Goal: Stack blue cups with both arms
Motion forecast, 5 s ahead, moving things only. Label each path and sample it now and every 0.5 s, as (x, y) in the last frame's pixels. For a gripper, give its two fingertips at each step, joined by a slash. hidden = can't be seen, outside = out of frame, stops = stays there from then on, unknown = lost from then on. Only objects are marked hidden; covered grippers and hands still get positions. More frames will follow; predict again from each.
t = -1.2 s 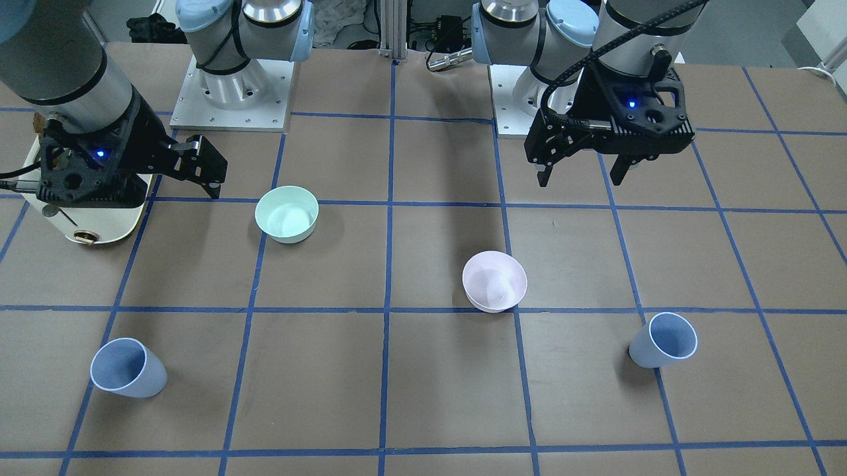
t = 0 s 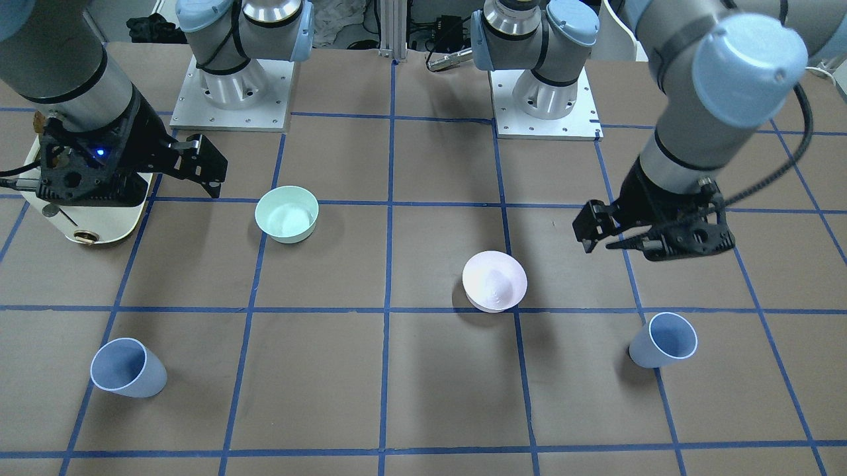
blue cup: (663, 340) (663, 340) (663, 340) (647, 343) (608, 352) (568, 361) (513, 362) (442, 356) (385, 350) stops
blue cup: (128, 368) (128, 368) (128, 368) (128, 368) (128, 368) (128, 368) (128, 368) (128, 368) (135, 365) (173, 349) (211, 333)
robot's left gripper: (647, 241)/(587, 248) (668, 300)/(614, 305) (666, 320)/(617, 323) (654, 330)/(625, 331) (647, 331)/(645, 331) (595, 345)/(593, 346) (458, 350)/(456, 351) (370, 350)/(368, 350) (376, 344)/(361, 346) (448, 284)/(392, 294) (556, 183)/(494, 196)
robot's right gripper: (216, 193)/(149, 193) (215, 190)/(148, 188) (207, 193)/(139, 190) (158, 260)/(89, 253) (104, 341)/(39, 334) (107, 365)/(47, 359) (121, 367)/(64, 361) (130, 364)/(75, 359) (125, 365)/(98, 363) (108, 364)/(105, 363) (134, 340)/(132, 339)

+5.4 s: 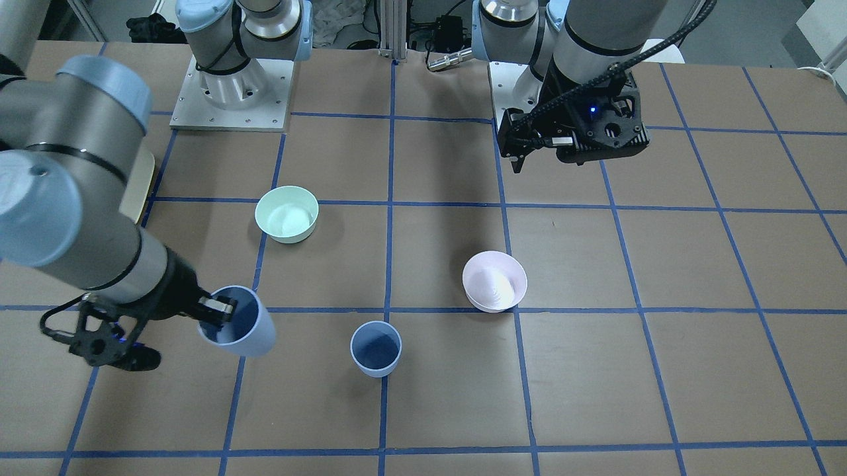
blue cup: (238, 321) (336, 293) (357, 297) (363, 308) (369, 319) (371, 326) (373, 332) stops
robot's left gripper: (575, 163)/(517, 170) (607, 192)/(542, 194) (613, 191)/(547, 194) stops
robot's right gripper: (222, 319)/(220, 318) (323, 289)/(321, 288) (344, 298)/(342, 297) (347, 307)/(344, 306) (349, 317)/(347, 316) (354, 327)/(342, 324) (359, 322)/(305, 308) (303, 278)/(239, 268) (233, 224)/(166, 216) (216, 212)/(150, 202) (218, 210)/(152, 200)

